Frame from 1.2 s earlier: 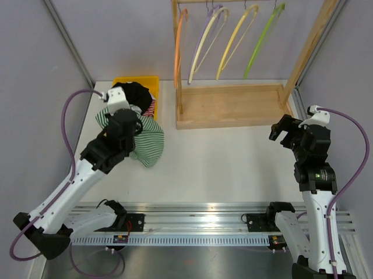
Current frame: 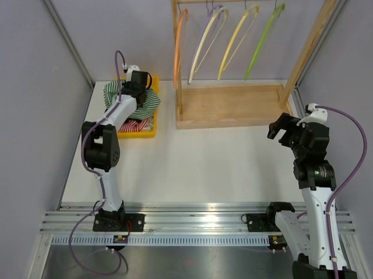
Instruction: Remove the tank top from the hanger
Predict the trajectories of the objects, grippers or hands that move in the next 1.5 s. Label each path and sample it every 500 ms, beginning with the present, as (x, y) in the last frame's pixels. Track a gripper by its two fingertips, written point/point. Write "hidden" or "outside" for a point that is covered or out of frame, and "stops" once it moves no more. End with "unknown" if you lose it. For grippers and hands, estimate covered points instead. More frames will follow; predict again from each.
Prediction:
robot's left gripper: (130, 98)/(130, 98) (119, 99)/(138, 94) (105, 99)/(129, 92) (113, 131)/(136, 125)

